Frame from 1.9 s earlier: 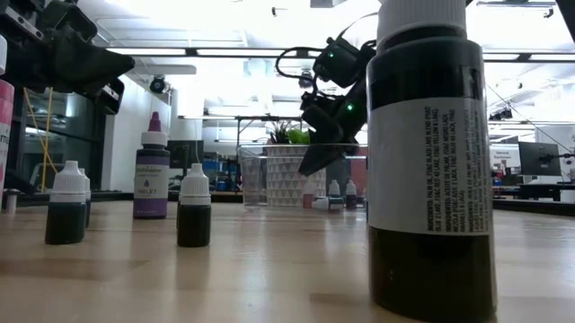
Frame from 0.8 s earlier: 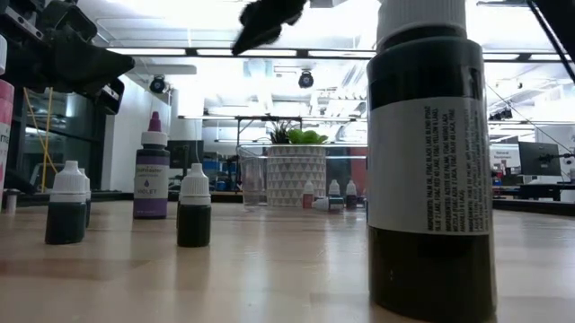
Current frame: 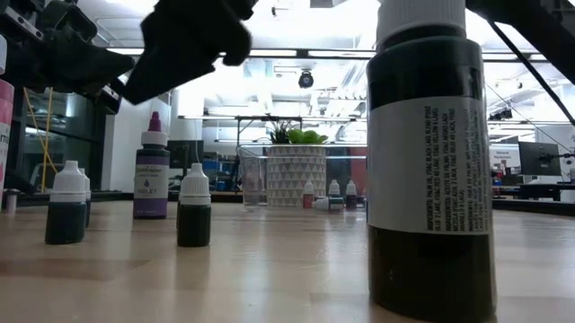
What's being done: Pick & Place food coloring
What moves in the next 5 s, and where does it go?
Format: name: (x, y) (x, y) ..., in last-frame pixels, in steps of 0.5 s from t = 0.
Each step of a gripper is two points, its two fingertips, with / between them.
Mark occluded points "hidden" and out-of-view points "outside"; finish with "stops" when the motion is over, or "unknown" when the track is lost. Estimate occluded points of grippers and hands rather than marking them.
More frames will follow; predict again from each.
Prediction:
small dark blue dropper bottle: (79, 198) (79, 198) (79, 198) (79, 198) (79, 198) (78, 198) (76, 198) (75, 197) (82, 144) (167, 106) (235, 103)
right gripper: (124, 97)/(133, 102) (81, 144)/(95, 155) (65, 166)/(85, 178) (70, 181)/(86, 189) (72, 181)/(85, 189) (74, 181)/(84, 188) (75, 182)/(83, 187) (77, 182)/(83, 187) (82, 120)/(88, 125) (165, 90)/(171, 93) (231, 91)/(237, 93)

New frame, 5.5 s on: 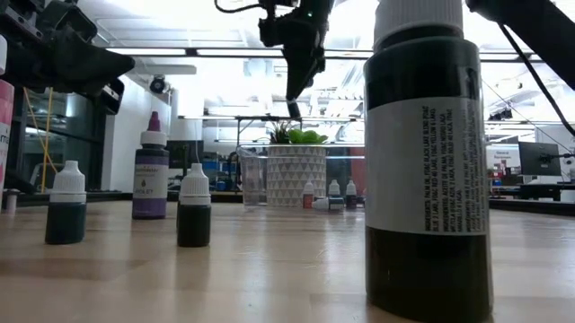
small dark blue dropper bottle: (293, 106) (310, 129) (327, 151) (341, 169) (349, 182) (354, 192) stops
right gripper: (288, 98)/(294, 98) (306, 121)/(312, 121) (323, 142)/(328, 143) (338, 160)/(343, 161) (344, 170)/(350, 171) (344, 169)/(352, 170) (327, 130)/(333, 132) (284, 87)/(288, 90) (225, 125)/(231, 129) (202, 157)/(210, 165) (192, 164)/(206, 174)

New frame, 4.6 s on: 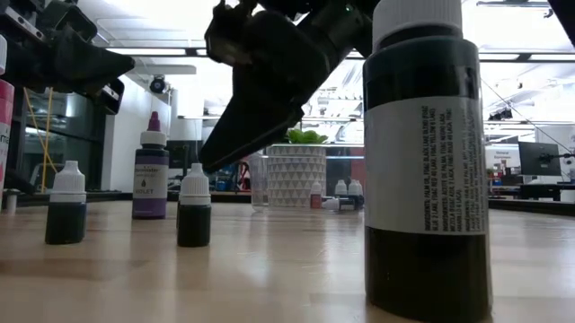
small dark dropper bottle: (189, 199) (189, 199) (189, 199) (187, 199) (180, 184) (218, 119) (278, 110) (303, 142) (321, 165) (325, 177) (325, 183)
right gripper: (199, 162)/(208, 171) (190, 164)/(205, 174) (189, 172)/(202, 182) (186, 178)/(195, 185) (179, 163)/(186, 169) (217, 102)/(223, 107) (276, 98)/(282, 101) (301, 132)/(307, 134) (318, 156)/(324, 158) (321, 166)/(327, 168) (321, 171)/(327, 173)

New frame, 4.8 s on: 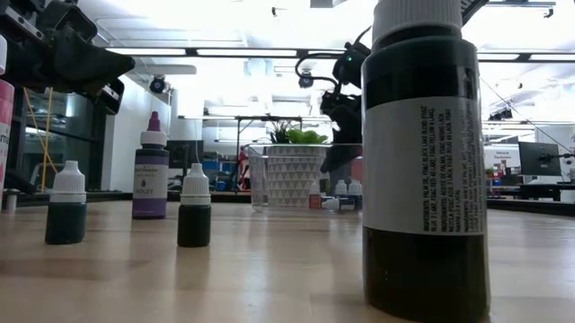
small dark dropper bottle: (325, 182) (324, 184) (325, 182) (327, 184) (332, 192) (336, 205) stops
right gripper: (321, 170)/(327, 172) (321, 172)/(327, 174) (322, 170)/(328, 172) (322, 172)/(328, 173) (322, 173)/(330, 177) (317, 161)/(326, 165) (301, 106)/(311, 109) (280, 86)/(288, 89) (253, 110)/(261, 111) (226, 146)/(237, 144) (199, 183)/(213, 177)

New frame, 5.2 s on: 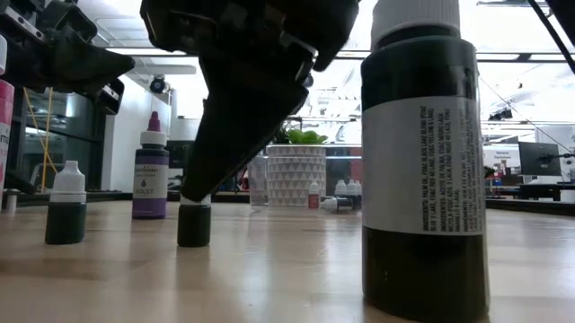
small black dropper bottle: (194, 206) (194, 206) (195, 206) (218, 140) (261, 109) (305, 130) (318, 145) (323, 159) (327, 173) (328, 187) (329, 201)
small red dropper bottle: (314, 195) (314, 195) (314, 195) (314, 195) (314, 195) (314, 195) (314, 195) (314, 195) (308, 196) (293, 200) (278, 203)
right gripper: (189, 197)/(203, 190) (182, 183)/(198, 182) (186, 185)/(199, 182) (212, 120)/(224, 121) (256, 92)/(266, 95) (302, 119)/(309, 120) (314, 136)/(321, 136) (319, 150)/(326, 150) (315, 144)/(322, 144) (297, 110)/(304, 111) (279, 75)/(286, 77)

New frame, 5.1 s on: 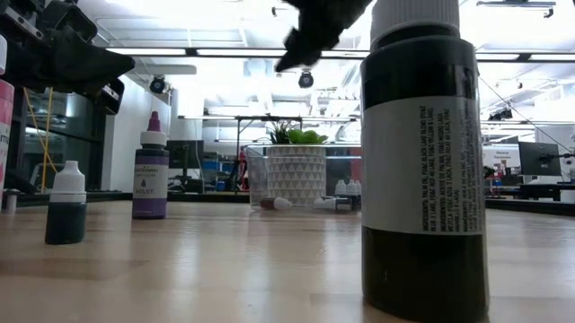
right gripper: (276, 68)/(282, 70) (222, 96)/(221, 92) (167, 124)/(160, 113) (113, 153)/(99, 135) (75, 163)/(84, 165) (52, 170)/(75, 183) (51, 172)/(73, 183) (53, 175)/(70, 183) (55, 177)/(68, 182) stops

